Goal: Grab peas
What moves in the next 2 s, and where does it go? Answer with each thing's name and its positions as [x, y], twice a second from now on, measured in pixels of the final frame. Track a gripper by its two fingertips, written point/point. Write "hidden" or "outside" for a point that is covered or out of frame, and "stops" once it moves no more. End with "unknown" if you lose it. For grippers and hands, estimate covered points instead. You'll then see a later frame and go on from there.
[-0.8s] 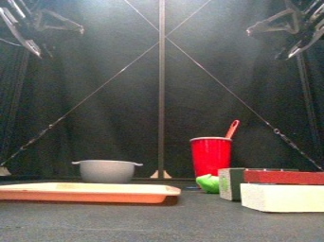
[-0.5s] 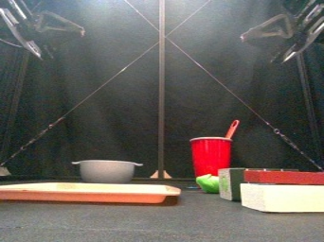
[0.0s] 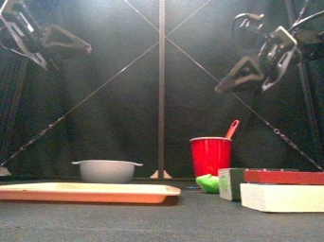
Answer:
left gripper: [90, 48]/[89, 51] [89, 55]/[87, 58] [87, 62]/[85, 65] [86, 65]/[84, 68] [86, 65]/[84, 69]
right gripper: [216, 89]/[218, 91] [217, 119]/[217, 120] [217, 150]/[217, 149] [224, 176]/[219, 173] [233, 189]/[225, 184]

